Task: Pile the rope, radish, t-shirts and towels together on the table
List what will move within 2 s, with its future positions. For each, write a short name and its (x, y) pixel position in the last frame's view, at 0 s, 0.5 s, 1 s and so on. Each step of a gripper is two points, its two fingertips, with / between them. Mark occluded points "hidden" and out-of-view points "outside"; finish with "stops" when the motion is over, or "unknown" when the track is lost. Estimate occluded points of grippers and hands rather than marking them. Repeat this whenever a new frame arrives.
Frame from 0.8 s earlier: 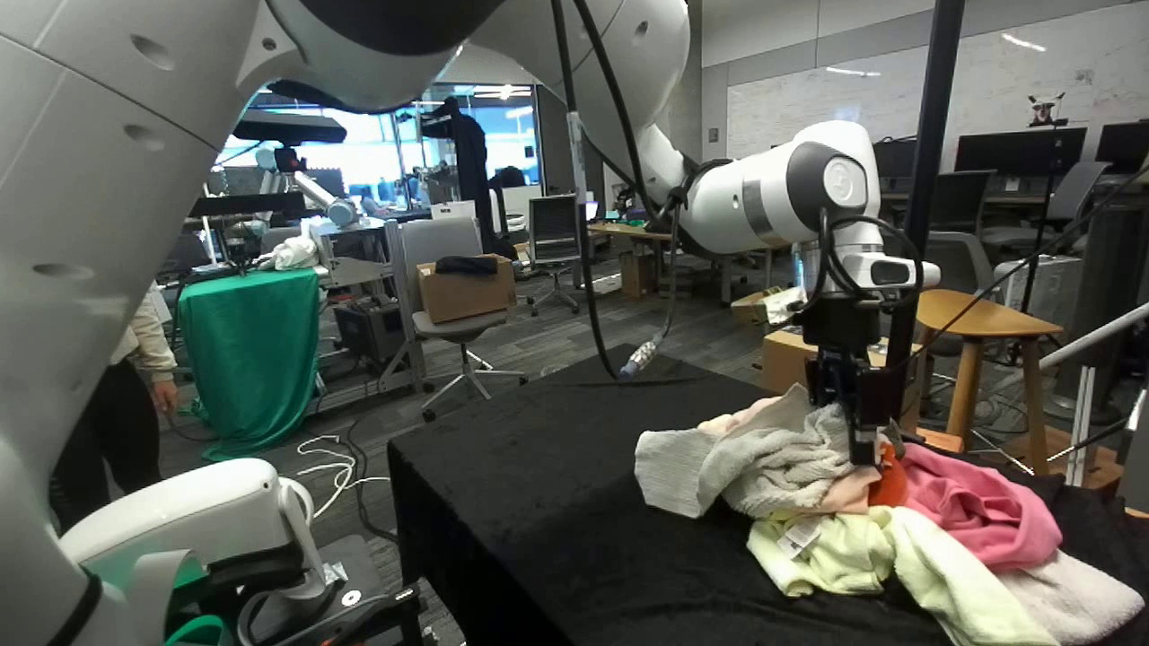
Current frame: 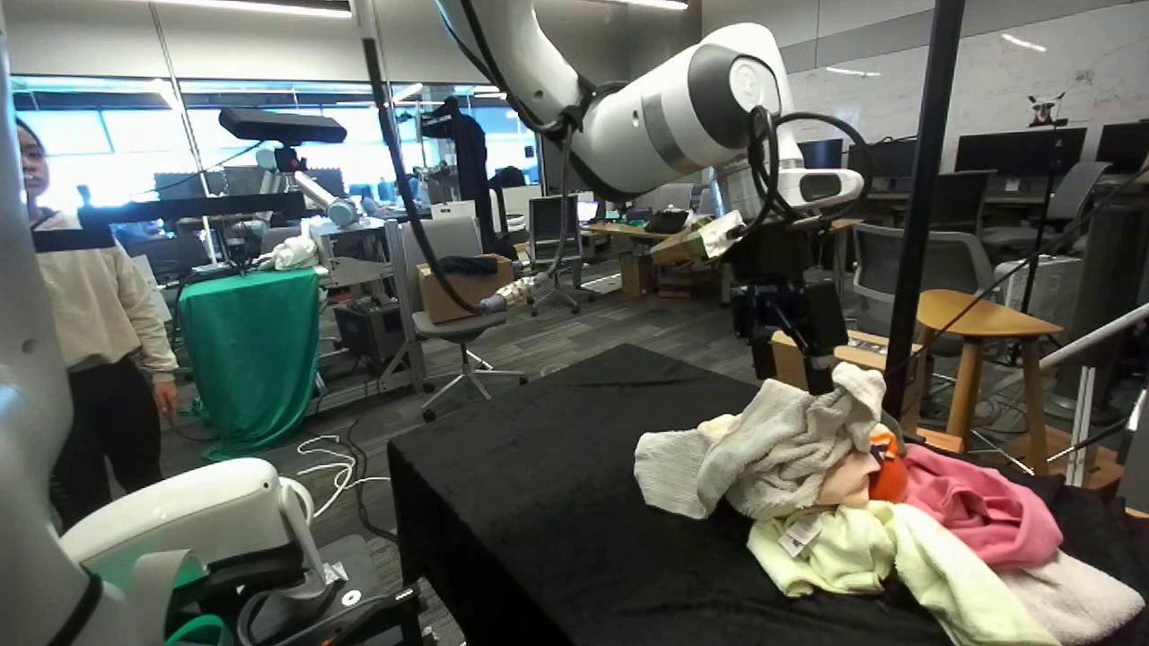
gripper: (824, 392)/(772, 379) (720, 367)/(662, 361) (629, 288)/(575, 294) (608, 253)/(555, 263) (615, 266)/(562, 271)

